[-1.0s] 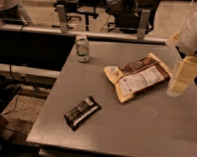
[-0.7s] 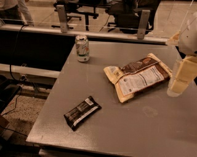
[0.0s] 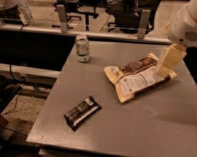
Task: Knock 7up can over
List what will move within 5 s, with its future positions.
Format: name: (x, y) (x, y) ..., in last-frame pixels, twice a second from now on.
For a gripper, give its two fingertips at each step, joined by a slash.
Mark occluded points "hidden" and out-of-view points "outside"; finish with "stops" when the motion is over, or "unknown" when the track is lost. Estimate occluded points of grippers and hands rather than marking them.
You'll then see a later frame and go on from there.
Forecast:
robot gripper: (157, 78)/(156, 70) (140, 65)/(139, 60) (124, 58)/(124, 54) (110, 54)/(109, 50) (98, 54)/(99, 49) (89, 56)/(90, 50) (80, 57)/(82, 51) (75, 57)/(78, 50) (74, 56)/(76, 49) (75, 52)/(77, 48) (78, 50)/(80, 46)

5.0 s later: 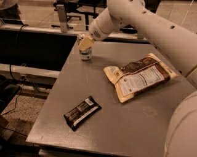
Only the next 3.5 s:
7up can: (85, 47) (92, 46) (99, 45) (106, 50) (110, 53) (111, 55) (107, 59) (102, 63)
robot gripper: (78, 50)/(80, 46) (87, 50)/(88, 46) (95, 50)/(95, 46) (102, 55)/(102, 50) (107, 59)/(106, 53) (109, 62)/(108, 55) (111, 66)/(109, 58) (112, 70)/(110, 60)

